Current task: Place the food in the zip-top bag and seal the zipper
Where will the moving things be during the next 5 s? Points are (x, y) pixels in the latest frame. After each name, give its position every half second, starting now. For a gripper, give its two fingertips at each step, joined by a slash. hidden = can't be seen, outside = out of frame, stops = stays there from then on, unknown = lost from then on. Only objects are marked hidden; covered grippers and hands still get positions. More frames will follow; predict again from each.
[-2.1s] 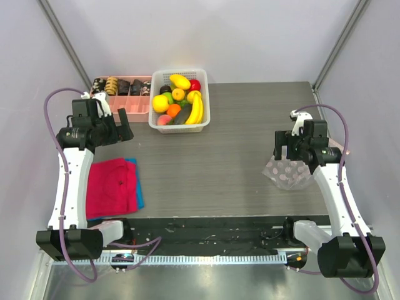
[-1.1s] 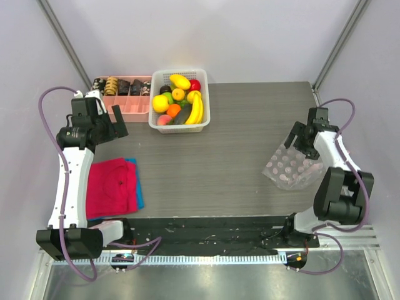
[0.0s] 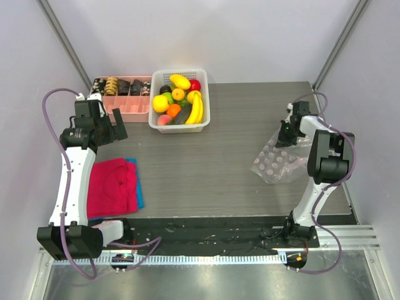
clear zip-top bag with pink dots: (285, 156) (274, 159) (274, 156) (272, 151) (271, 140) (257, 149) (243, 161) (237, 161) (233, 157) (234, 138) (241, 125)
robot's left gripper: (99, 140)/(123, 133) (111, 136)/(134, 132) (113, 134)/(136, 130) (122, 134)/(143, 131) (143, 118)/(158, 121) (174, 119)/(185, 134) (203, 146)/(208, 161) (201, 156)/(206, 171) (213, 160)/(214, 161) (215, 143)/(215, 143) (228, 129)/(229, 129)
robot's right gripper: (276, 147)/(277, 147) (266, 146)/(278, 144) (292, 147)/(311, 156) (292, 150)/(292, 150) (287, 123)/(287, 123) (265, 133)/(265, 133) (251, 146)/(251, 146) (247, 147)/(247, 147) (243, 146)/(243, 146) (250, 126)/(264, 114) (242, 123)/(253, 122)

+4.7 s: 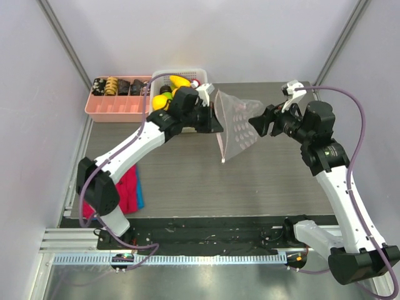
clear zip-top bag with pink dots: (238, 124) (245, 126) (253, 131) (258, 134) (254, 132) (259, 139) (263, 145) (267, 145) (268, 145) (267, 143) (261, 138)
yellow banana bunch: hidden hidden hidden hidden (195, 111) (195, 111) (195, 111) (195, 111) (196, 110) (198, 104) (199, 87)
robot's left gripper: (223, 130)/(223, 130) (231, 128)/(231, 128) (239, 133)/(239, 133) (242, 135)/(242, 135) (226, 131)/(226, 131) (216, 131)/(221, 131) (188, 102)/(198, 99) (188, 94)/(199, 92) (199, 104)/(205, 103) (197, 95)/(202, 92) (196, 80)/(198, 75)
robot's right gripper: (250, 119)/(264, 113) (239, 123)/(250, 123) (240, 126)/(251, 125) (240, 130)/(251, 128) (261, 130)/(261, 130) (255, 138)/(255, 138) (255, 138)/(255, 138) (256, 137)/(256, 137) (256, 136)/(256, 136) (255, 134)/(255, 134) (250, 129)/(250, 129)

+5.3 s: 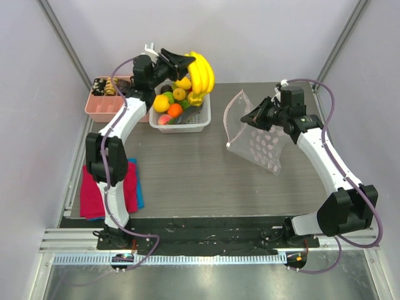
clear zip-top bag with pink dots: (254, 132) (243, 124) (237, 120) (233, 120) (225, 118) (222, 115) (224, 111) (224, 117) (230, 122) stops
yellow banana bunch: (200, 76) (213, 60) (223, 64) (220, 74) (216, 84) (217, 102) (221, 126) (222, 135) (228, 140) stops
robot's left gripper: (193, 64)/(194, 58) (200, 40)/(200, 34) (220, 48)/(220, 40) (207, 64)/(209, 57) (208, 73)/(211, 67) (210, 78)/(222, 73) (189, 81)/(203, 80) (187, 101)/(200, 100) (187, 94)/(198, 98) (185, 108)/(194, 114) (188, 113)/(191, 115)
robot's right gripper: (243, 120)/(243, 120) (235, 106)/(235, 106) (229, 99)/(229, 99) (230, 96)/(230, 96) (228, 91)/(228, 91) (226, 89)/(226, 89) (225, 99)/(225, 99) (231, 101)/(231, 101) (236, 110)/(236, 110) stops

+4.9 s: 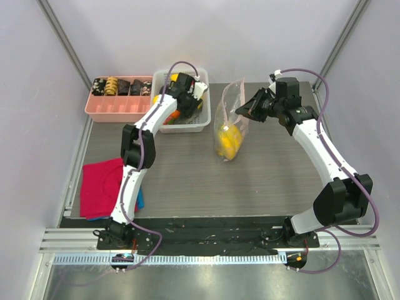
clear zip-top bag with pink dots: (230, 122) (231, 121) (231, 121) (229, 118) (228, 115) (231, 113) (234, 111) (236, 110) (232, 112) (234, 121) (233, 112)
yellow banana bunch: (229, 141) (229, 140) (229, 140) (227, 135) (226, 132) (229, 131) (232, 130) (232, 130) (227, 133) (229, 142) (236, 133)
grey toy fish: (187, 114) (187, 96) (205, 49) (234, 51) (238, 69) hidden hidden hidden hidden hidden (237, 127)
robot's left gripper: (187, 113)/(192, 117) (188, 93)/(188, 94) (189, 45)/(189, 45) (235, 53)/(235, 53) (230, 71)/(231, 71) (231, 74)/(235, 77) (225, 83)/(235, 90) (207, 70)/(221, 77) (175, 71)/(194, 72) (159, 96)/(172, 111) (159, 94)/(167, 111)
robot's right gripper: (237, 112)/(237, 112) (236, 109)/(236, 109) (235, 107)/(235, 107) (232, 99)/(232, 99) (233, 101)/(233, 101) (237, 97)/(238, 97) (239, 94)/(239, 95) (239, 95)/(239, 95) (245, 97)/(245, 97) (243, 106)/(243, 106) (239, 103)/(239, 103)

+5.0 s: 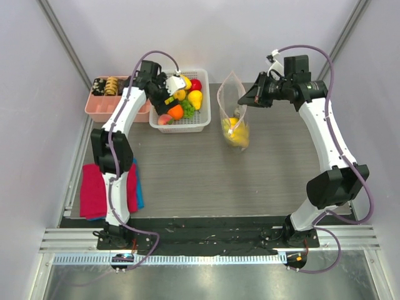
clear zip-top bag with pink dots: (233, 112) (235, 117) (234, 115) (227, 116) (227, 116) (227, 116) (227, 116) (231, 114) (232, 113) (229, 113) (225, 114)
yellow banana bunch: (236, 133) (237, 136) (236, 135) (232, 134) (232, 134) (233, 134) (233, 134) (235, 134) (236, 134) (232, 135) (228, 136)
large round yellow fruit: (161, 104) hidden (164, 82) (204, 63) (211, 86) (212, 97) (217, 95) (226, 103) (232, 107) (228, 107) (223, 109)
robot's left gripper: (159, 94)/(167, 112) (160, 97)/(165, 113) (164, 80)/(173, 95) (201, 53)/(212, 65) (213, 87)/(222, 95) (209, 91)/(219, 107) (198, 82)/(212, 96) (178, 77)/(194, 85) (170, 90)/(186, 98) (170, 84)/(187, 91) (168, 101)/(184, 105)
robot's right gripper: (240, 102)/(240, 102) (237, 106)/(237, 106) (234, 102)/(234, 102) (219, 102)/(219, 102) (222, 101)/(222, 101) (223, 101)/(223, 101) (228, 99)/(228, 99) (233, 99)/(233, 99) (234, 97)/(234, 97) (226, 97)/(226, 97) (223, 99)/(223, 100)

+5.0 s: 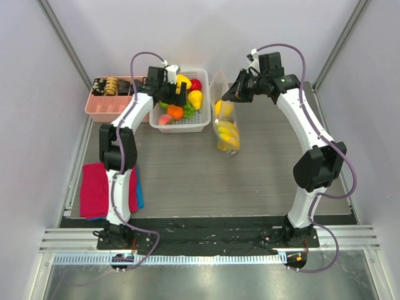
orange: (176, 112) (176, 112) (175, 109) (181, 82) (213, 72) (213, 91) (223, 105) (227, 107) stops
robot's left gripper: (169, 98)/(186, 102) (167, 103)/(183, 106) (169, 113)/(183, 115) (172, 89)/(186, 91) (207, 71)/(218, 73) (207, 93)/(219, 97) (203, 87)/(220, 95) (166, 76)/(184, 85) (167, 100)/(181, 112) (163, 113)/(178, 121) (162, 120)/(177, 129)

